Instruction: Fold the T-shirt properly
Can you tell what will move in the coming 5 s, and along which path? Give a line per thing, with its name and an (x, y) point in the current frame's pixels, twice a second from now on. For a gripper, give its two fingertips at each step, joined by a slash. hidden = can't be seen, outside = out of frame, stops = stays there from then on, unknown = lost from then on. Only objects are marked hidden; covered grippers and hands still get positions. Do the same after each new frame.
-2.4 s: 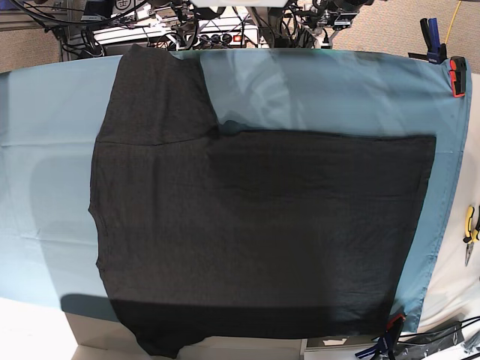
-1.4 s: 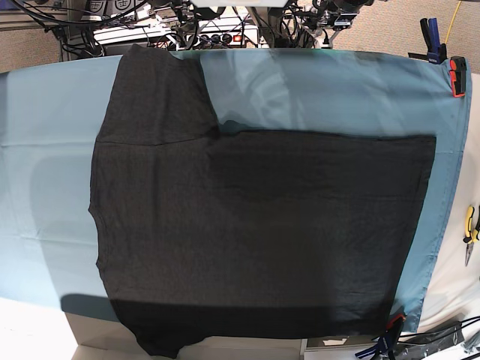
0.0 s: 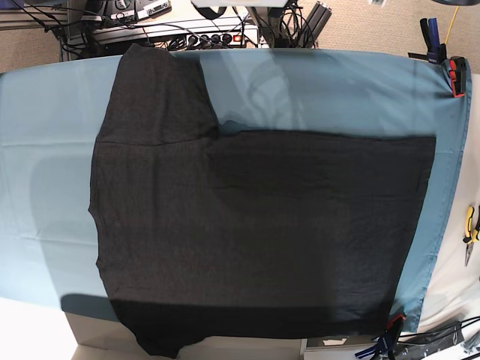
robot's left gripper: outside outside (343, 23)/(342, 23) (330, 57)/(329, 57) (320, 94)/(319, 93) (402, 113)/(401, 113) (428, 110)/(427, 110) (415, 132)/(414, 132) (433, 155)/(432, 155) (433, 152)/(433, 152) (428, 135)/(428, 135)
robot's right gripper: outside outside (74, 20)/(73, 20) (133, 52)/(133, 52) (98, 97)/(98, 97) (52, 114)/(52, 114) (59, 106)/(59, 106) (73, 105)/(73, 105) (73, 101)/(73, 100) stops

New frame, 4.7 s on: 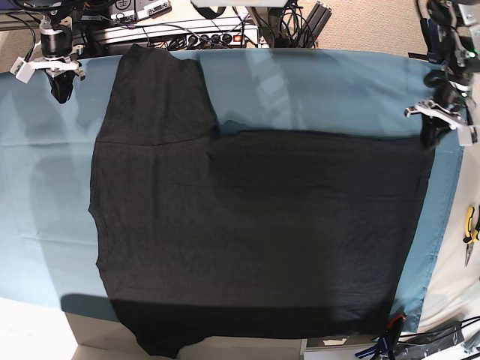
robot's left gripper: (432, 147)/(432, 147) (440, 131)/(440, 131) (442, 135)/(441, 135) (454, 136)/(447, 138) (457, 137)/(451, 139) (458, 137)/(451, 139) (457, 137)/(451, 139) (458, 138)/(451, 140) (469, 154)/(463, 157) (449, 153)/(443, 158) (437, 157)/(431, 161)
robot's right gripper: (72, 99)/(72, 99) (72, 97)/(72, 97) (68, 93)/(67, 92) (111, 112)/(105, 105) (110, 98)/(103, 91) (124, 96)/(117, 89) (149, 97)/(141, 91) (144, 92)/(143, 92) stops

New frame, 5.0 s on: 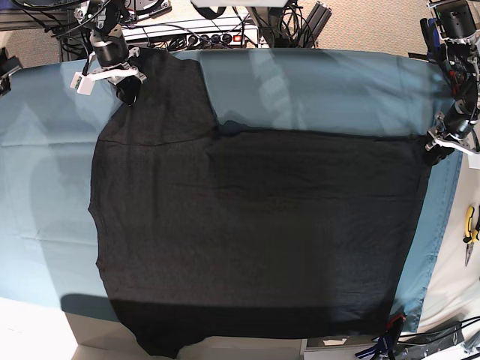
black T-shirt: (245, 218) (245, 218) (245, 218) (245, 218) (246, 218) (247, 218) (246, 216) (239, 200) (242, 172) (240, 165) (239, 160)
robot's left gripper: (437, 157)/(431, 161) (436, 144)/(431, 147) (435, 144)/(430, 147) (425, 146)/(424, 146) (425, 146)/(424, 146) (424, 145)/(423, 145) (420, 133)/(419, 133) (419, 108)/(418, 108) (438, 90)/(437, 90) (436, 74)/(435, 74) (433, 61)/(432, 62)
robot's right gripper: (144, 92)/(143, 91) (144, 92)/(143, 91) (144, 92)/(143, 91) (144, 92)/(143, 91) (159, 91)/(158, 91) (158, 89)/(157, 89) (140, 69)/(138, 69) (112, 45)/(111, 45) (79, 40)/(78, 39) (74, 29)/(73, 29) (81, 19)/(80, 19)

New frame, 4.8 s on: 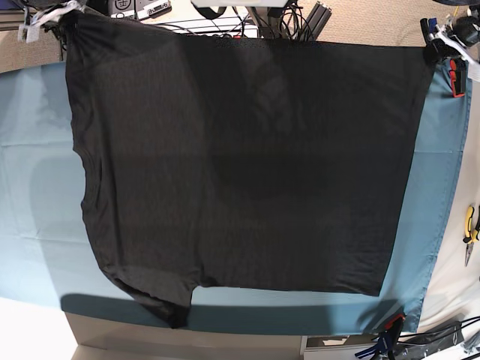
black T-shirt: (239, 160) (239, 161) (239, 167) (238, 180) (238, 194) (238, 195) (239, 197) stops
robot's left gripper: (434, 62)/(433, 62) (432, 64)/(431, 64) (429, 75)/(428, 75) (438, 110)/(437, 109) (442, 128)/(441, 128) (412, 147)/(411, 147) (424, 154)/(423, 154) (424, 156)/(423, 156) (426, 157)/(425, 157) (426, 157)/(425, 157) (428, 161)/(427, 161)
robot's right gripper: (76, 21)/(75, 21) (85, 25)/(84, 25) (83, 58)/(82, 58) (69, 99)/(68, 98) (60, 123)/(59, 123) (87, 146)/(85, 146) (73, 148)/(72, 148) (71, 156)/(69, 156) (76, 156)/(75, 156) (87, 171)/(85, 170) (102, 177)/(100, 177)

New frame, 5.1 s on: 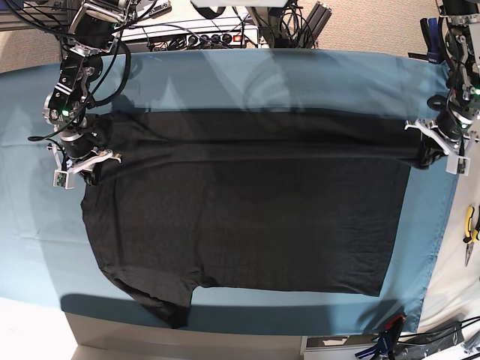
robot's left gripper: (428, 164)/(427, 164) (434, 163)/(425, 162) (447, 167)/(430, 166) (447, 165)/(430, 164) (446, 160)/(429, 159) (429, 127)/(413, 126) (412, 135)/(396, 130) (420, 151)/(404, 147) (421, 152)/(405, 147) (422, 153)/(405, 148) (424, 154)/(408, 151)
robot's right gripper: (102, 177)/(100, 177) (101, 176)/(100, 176) (107, 179)/(90, 176) (72, 183)/(58, 176) (37, 112)/(29, 100) (43, 113)/(36, 101) (52, 119)/(44, 107) (72, 127)/(66, 114) (78, 129)/(73, 116) (94, 136)/(87, 124) (94, 128)/(93, 127)

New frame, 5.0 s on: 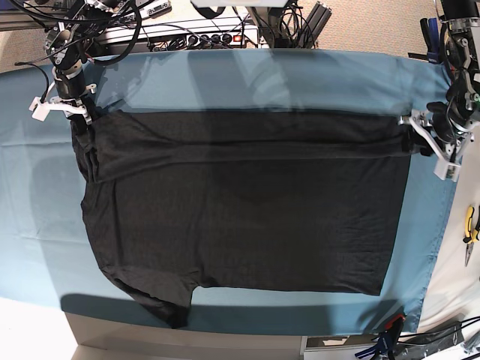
black T-shirt: (240, 200) (240, 200) (240, 200) (240, 200) (240, 200) (240, 200) (240, 198) (239, 196) (239, 194) (236, 183) (232, 169)
robot's left gripper: (424, 154)/(408, 151) (422, 141)/(407, 142) (439, 124)/(428, 130) (432, 125)/(422, 131) (425, 124)/(415, 129) (406, 126)/(398, 129) (402, 125)/(401, 125) (405, 124)/(404, 124) (405, 109)/(404, 109) (413, 99)/(412, 99) (411, 87)/(410, 87)
robot's right gripper: (94, 128)/(93, 127) (94, 128)/(93, 127) (94, 128)/(93, 127) (94, 128)/(93, 127) (94, 128)/(93, 127) (94, 128)/(94, 127) (99, 128)/(98, 127) (94, 124)/(93, 123) (87, 109)/(87, 108) (77, 90)/(76, 89) (71, 69)/(71, 69)

